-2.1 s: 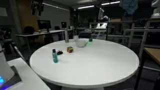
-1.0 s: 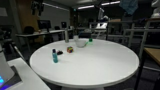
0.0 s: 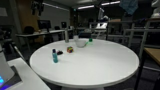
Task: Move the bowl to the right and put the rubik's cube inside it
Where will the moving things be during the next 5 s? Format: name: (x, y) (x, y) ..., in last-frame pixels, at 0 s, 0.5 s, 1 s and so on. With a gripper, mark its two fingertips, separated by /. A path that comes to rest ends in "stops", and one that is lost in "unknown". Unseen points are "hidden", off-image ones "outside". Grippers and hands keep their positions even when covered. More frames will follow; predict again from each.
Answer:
gripper: (39, 17)/(34, 15) (39, 17)/(34, 15) (39, 17)/(34, 15) (45, 19)/(40, 17) (54, 26)/(49, 25) (62, 30)/(57, 30) (68, 28)/(62, 28) (68, 27)/(63, 28) (68, 28)/(63, 28) (69, 29)/(64, 29) (72, 33)/(66, 33)

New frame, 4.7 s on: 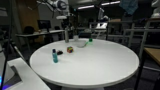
gripper: (70, 31)/(65, 30) (73, 35)/(68, 35) (74, 36)/(69, 36) (75, 37)/(69, 36) (75, 37)/(69, 36) (75, 36)/(70, 35) (77, 36)/(71, 36) (79, 39)/(74, 39) (78, 42)/(74, 41) (78, 43)/(73, 42) (77, 43)/(73, 42)

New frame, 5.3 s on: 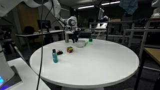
translucent white bowl: (80, 43) (79, 44) (79, 43) (80, 41) (82, 39) (84, 38) (85, 38) (85, 39) (83, 41) (81, 42) (79, 43)
gripper: (76, 44)/(74, 43) (75, 44)/(75, 43) (76, 43)/(75, 43) (76, 40)/(76, 40) (78, 39)/(77, 39) (81, 37)/(80, 37) (82, 37)/(82, 37) (82, 38)/(82, 38) (81, 39)/(81, 39) (78, 40)/(78, 40) (77, 41)/(77, 41)

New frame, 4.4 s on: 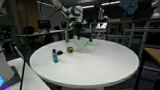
translucent white bowl: (81, 42) (80, 43) (78, 43) (78, 44) (79, 43) (80, 43) (81, 43) (81, 44) (81, 46) (83, 49) (87, 49)
gripper: (79, 40)/(78, 40) (77, 41)/(77, 41) (77, 42)/(76, 42) (76, 42)/(76, 42) (77, 42)/(77, 42) (79, 41)/(79, 41) (79, 41)/(79, 41) (79, 41)/(79, 41) (79, 45)/(78, 45) (80, 46)/(80, 46) (84, 46)/(83, 46)

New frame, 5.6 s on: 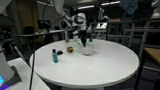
gripper: (85, 47)/(84, 47) (84, 48)/(84, 48) (85, 49)/(84, 49) (85, 49)/(84, 49) (85, 49)/(83, 48) (86, 47)/(83, 46) (85, 46)/(82, 46) (80, 44)/(79, 44) (75, 41)/(72, 41) (73, 42)/(69, 41) (73, 44)/(69, 42)

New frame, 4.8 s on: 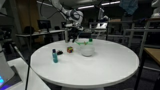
gripper: (73, 43)/(69, 42) (74, 45)/(70, 43) (73, 48)/(70, 46) (72, 49)/(69, 46) (71, 49)/(68, 47) (71, 49)/(68, 47) (71, 50)/(68, 47) (71, 50)/(68, 47) (71, 50)/(68, 47) (70, 52)/(67, 49) (69, 53)/(67, 51)

